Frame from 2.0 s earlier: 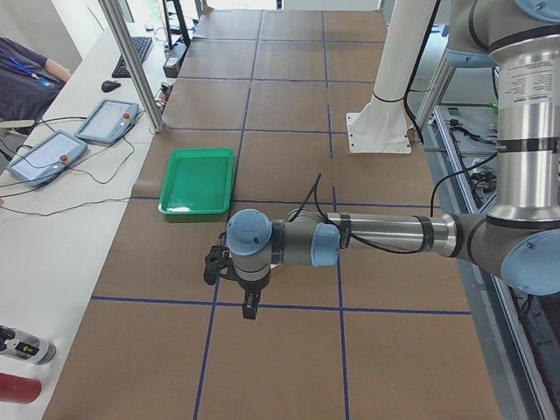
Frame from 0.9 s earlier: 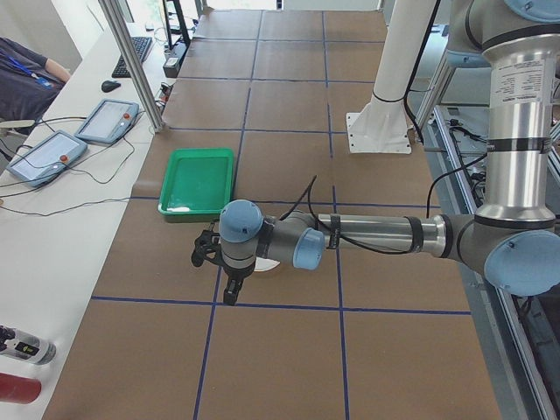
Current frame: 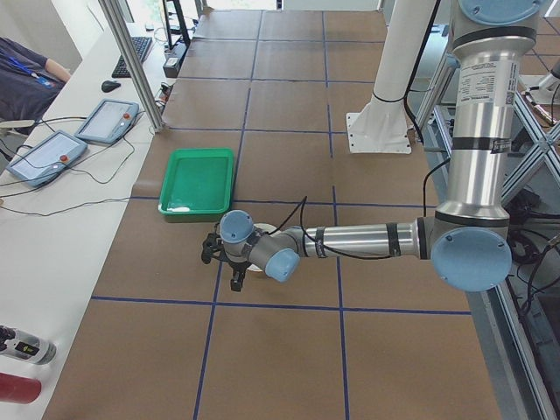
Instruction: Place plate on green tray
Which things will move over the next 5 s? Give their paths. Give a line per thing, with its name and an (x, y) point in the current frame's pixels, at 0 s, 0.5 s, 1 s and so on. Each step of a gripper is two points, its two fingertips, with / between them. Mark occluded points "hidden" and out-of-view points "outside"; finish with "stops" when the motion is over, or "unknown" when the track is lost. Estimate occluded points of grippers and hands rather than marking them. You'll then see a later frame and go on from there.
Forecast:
white plate with yellow utensil: (263, 248) (263, 248) (263, 248) (263, 247) (263, 245) (264, 243) (264, 237) (264, 216) (241, 190) (218, 176) (201, 174)
black robot gripper: (235, 291)/(237, 286) (237, 287)/(239, 282) (239, 283)/(241, 279) (242, 279)/(244, 276) (244, 277)/(246, 274) (247, 275)/(248, 273) (250, 269)/(251, 266) (256, 247)/(257, 245) (243, 216)/(243, 213) (229, 195)/(228, 193) (220, 188)/(219, 185)

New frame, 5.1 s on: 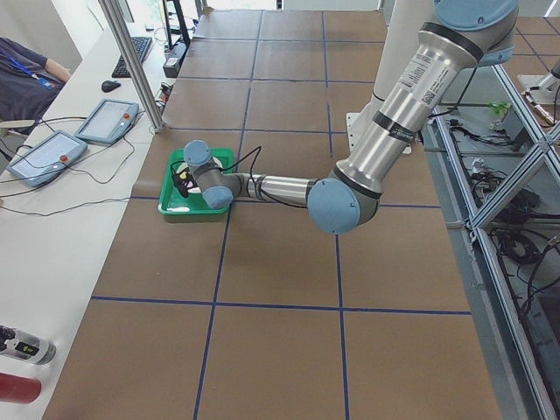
black robot gripper: (219, 187)/(218, 185) (215, 184)/(213, 182) (216, 186)/(214, 184) (219, 186)/(216, 183) (212, 185)/(209, 182) (203, 187)/(201, 183) (193, 214)/(195, 209) (203, 257)/(204, 252) (232, 302)/(233, 297) (246, 322)/(248, 317) (253, 326)/(254, 321)

